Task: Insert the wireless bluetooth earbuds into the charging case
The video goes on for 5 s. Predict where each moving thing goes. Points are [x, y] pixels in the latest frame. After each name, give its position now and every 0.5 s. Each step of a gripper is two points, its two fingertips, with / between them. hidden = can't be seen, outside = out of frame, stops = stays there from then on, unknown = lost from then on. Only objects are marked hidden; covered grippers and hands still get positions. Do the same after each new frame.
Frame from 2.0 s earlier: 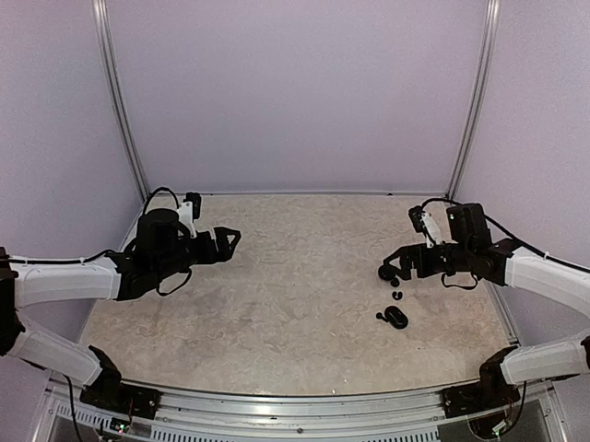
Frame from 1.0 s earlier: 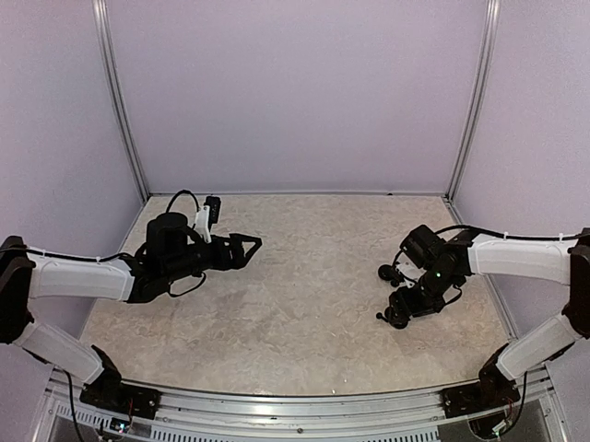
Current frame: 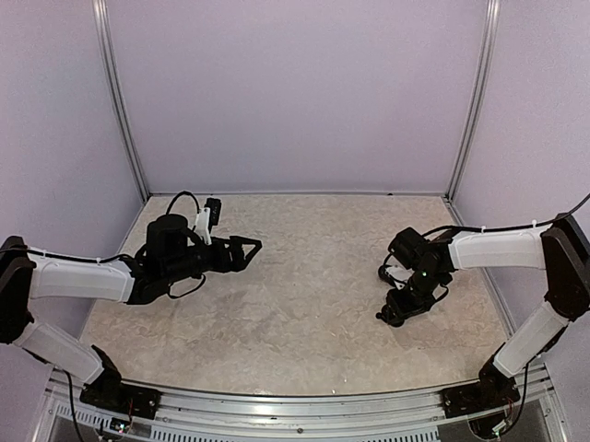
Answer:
black oval charging case: [394, 316] [379, 281] [327, 300] [316, 308] [307, 311] [304, 311] [304, 309] [304, 309] [305, 311] [305, 315] [304, 320]
robot's left gripper: [235, 244]/[260, 245] [233, 245]/[258, 246] [226, 249]/[251, 249] [216, 248]/[241, 247] [215, 264]/[238, 266] [254, 293]/[278, 314] [287, 303]/[309, 326] [296, 305]/[314, 322] [288, 305]/[298, 317] [299, 309]/[305, 328] [302, 313]/[306, 333]
robot's right gripper: [390, 321]/[402, 316] [376, 287]/[388, 284] [326, 306]/[337, 301] [310, 314]/[327, 307] [295, 324]/[312, 318] [329, 260]/[352, 250] [361, 232]/[389, 221] [356, 239]/[384, 228] [347, 252]/[372, 238] [340, 275]/[348, 266] [327, 304]/[327, 294]

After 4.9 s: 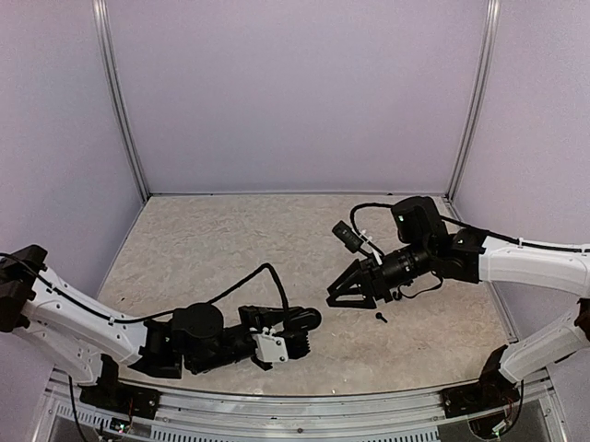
black oval charging case: [303, 320] [305, 325] [305, 327] [304, 312] [306, 263] [297, 242] [292, 242] [290, 240] [290, 240] [289, 240] [291, 246]
robot's left gripper: [301, 311]/[305, 332] [304, 316]/[307, 336] [305, 317]/[308, 337] [290, 291]/[304, 335] [238, 231]/[272, 277] [267, 238]/[280, 268] [284, 245]/[292, 264] [286, 240]/[292, 256] [286, 241]/[292, 256] [286, 241]/[291, 254] [288, 248]/[291, 258]
robot's right gripper: [329, 302]/[330, 292] [316, 320]/[316, 311] [314, 325]/[314, 319] [313, 319]/[312, 315] [322, 249]/[321, 243] [314, 244]/[311, 235] [306, 246]/[304, 237] [306, 245]/[303, 236] [306, 243]/[303, 234] [305, 244]/[302, 235] [306, 251]/[299, 231]

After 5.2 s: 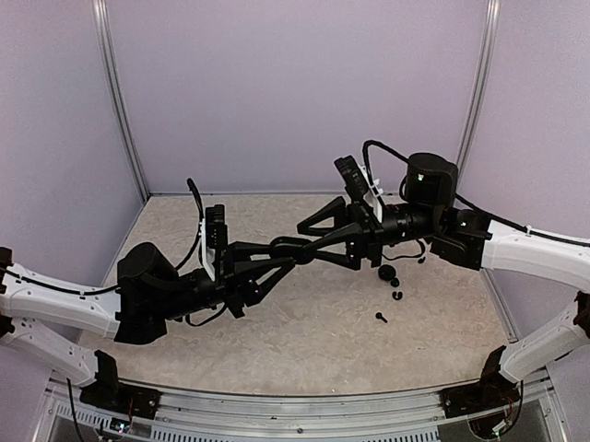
black oval charging case: [292, 250] [292, 250] [294, 253] [288, 260] [277, 260] [275, 266] [276, 287] [277, 298] [275, 295] [272, 294] [269, 295]
black earbud: [397, 296] [397, 296] [397, 296] [397, 296] [397, 296] [397, 296] [397, 296] [397, 295] [393, 293] [376, 278] [348, 256]
robot's left gripper: [288, 250]/[291, 260] [288, 252]/[291, 263] [289, 259]/[292, 270] [281, 264]/[285, 275] [272, 264]/[276, 274] [269, 264]/[273, 274] [270, 288]/[272, 302] [272, 299]/[274, 314] [269, 295]/[271, 310] [267, 294]/[270, 308] [263, 296]/[267, 309]
robot's right gripper: [305, 251]/[299, 230] [302, 248]/[298, 227] [302, 236]/[301, 216] [323, 222]/[324, 202] [362, 247]/[372, 238] [389, 282]/[400, 281] [395, 294]/[406, 294] [395, 296]/[404, 296] [396, 291]/[399, 291] [383, 287]/[385, 286] [350, 254]/[352, 252]

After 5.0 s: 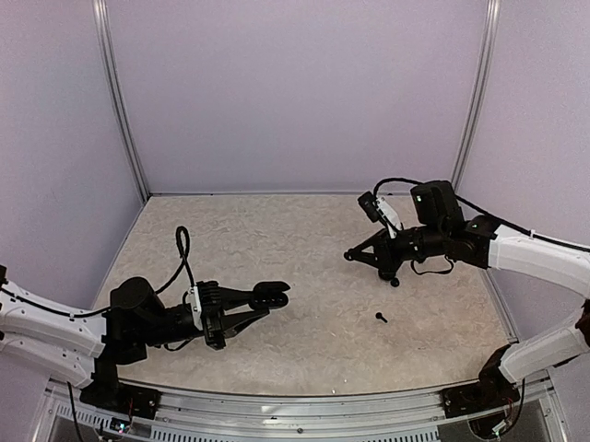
black oval charging case: [269, 296] [266, 292] [263, 288] [260, 285] [257, 284] [257, 284] [257, 285] [258, 285] [258, 286] [259, 287] [259, 290]
black earbud: [348, 255] [343, 276] [338, 297] [333, 315] [329, 320] [329, 320] [329, 320] [329, 320] [329, 318] [328, 303] [315, 275]
robot's left gripper: [263, 296]/[267, 310] [258, 287]/[263, 300] [256, 287]/[261, 299] [254, 286]/[259, 298] [250, 285]/[256, 298] [251, 286]/[256, 298] [251, 287]/[256, 299] [251, 287]/[256, 299] [252, 287]/[257, 300] stops
robot's right gripper: [352, 255]/[354, 254] [349, 297]/[352, 296] [347, 309]/[350, 308] [332, 313]/[344, 314] [329, 303]/[337, 297] [320, 313]/[324, 305] [322, 322]/[326, 316] [324, 321]/[328, 315] [326, 317]/[329, 312] [331, 307]/[332, 307] [321, 270]/[321, 269]

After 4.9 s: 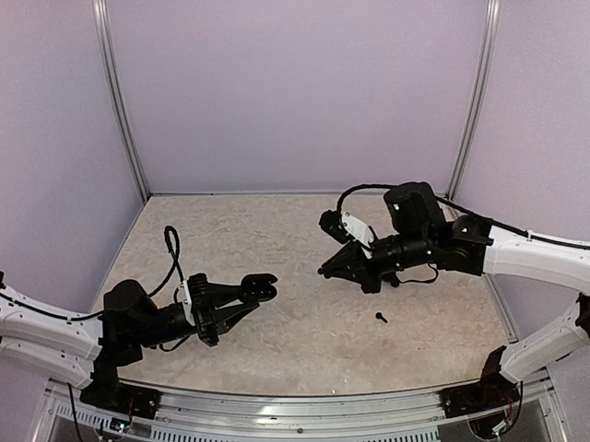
black oval charging case: [259, 288] [260, 299] [262, 302] [262, 302] [263, 303] [264, 304] [263, 302] stops
black earbud: [322, 271] [290, 290] [269, 299] hidden hidden hidden hidden hidden hidden hidden hidden
robot's left gripper: [252, 289]/[257, 302] [254, 300]/[257, 314] [256, 302]/[259, 317] [258, 302]/[260, 317] [258, 303]/[260, 317] [259, 305]/[261, 319] [258, 302]/[260, 317] [257, 300]/[259, 314] [258, 301]/[260, 315] [259, 303]/[261, 316] [257, 298]/[259, 312]
robot's right gripper: [324, 271]/[324, 271] [297, 289]/[297, 288] [273, 300]/[273, 299] [257, 304]/[257, 303] [254, 307]/[254, 306] [254, 307]/[254, 306] [255, 309]/[255, 295] [257, 301]/[257, 296] [257, 299]/[257, 299] [261, 306]/[261, 298] [263, 307]/[264, 292]

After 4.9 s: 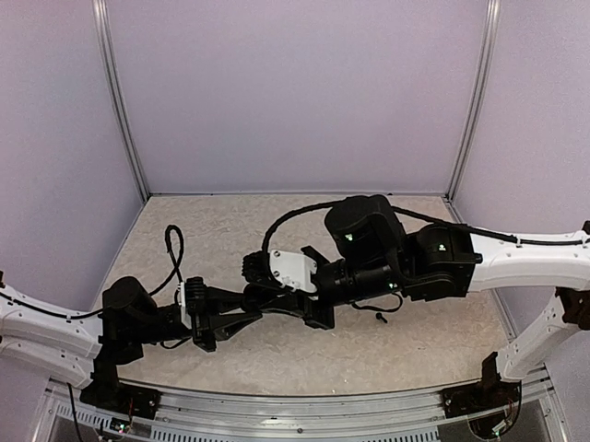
black oval charging case: [261, 298] [261, 296] [260, 293] [258, 291] [257, 292] [256, 292] [256, 291] stops
black earbud: hidden [395, 283] [395, 283] [395, 283] [394, 283] [386, 286] [363, 288] [332, 300] [321, 311] stops
robot's left gripper: [257, 299]/[260, 313] [256, 297]/[259, 311] [255, 293]/[257, 307] [253, 292]/[255, 306] [252, 292]/[255, 306] [251, 292]/[254, 306] [251, 291]/[253, 305] stops
robot's right gripper: [262, 306]/[263, 292] [274, 307]/[275, 279] [357, 235]/[368, 225] [390, 282]/[405, 280] [389, 280]/[405, 276] [388, 286]/[400, 282] [378, 290]/[386, 287] [330, 298]/[337, 294] [313, 313]/[326, 305] [319, 289]/[329, 282] [313, 303]/[321, 295]

